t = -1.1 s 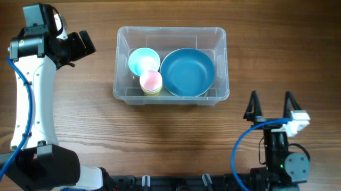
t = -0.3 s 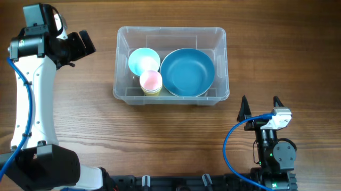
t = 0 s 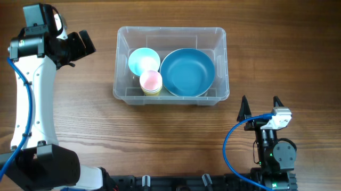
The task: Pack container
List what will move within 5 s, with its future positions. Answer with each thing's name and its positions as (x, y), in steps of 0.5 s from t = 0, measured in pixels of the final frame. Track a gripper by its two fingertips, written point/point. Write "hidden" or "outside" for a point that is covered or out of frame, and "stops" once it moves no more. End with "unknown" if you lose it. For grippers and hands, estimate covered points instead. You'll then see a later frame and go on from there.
robot's left gripper: (66, 58)/(92, 46) (66, 58)/(92, 46) (65, 57)/(91, 45) (24, 77)/(67, 68) (11, 185)/(61, 189) (57, 147)/(94, 147) (74, 106)/(105, 106) (88, 101)/(115, 100) stops

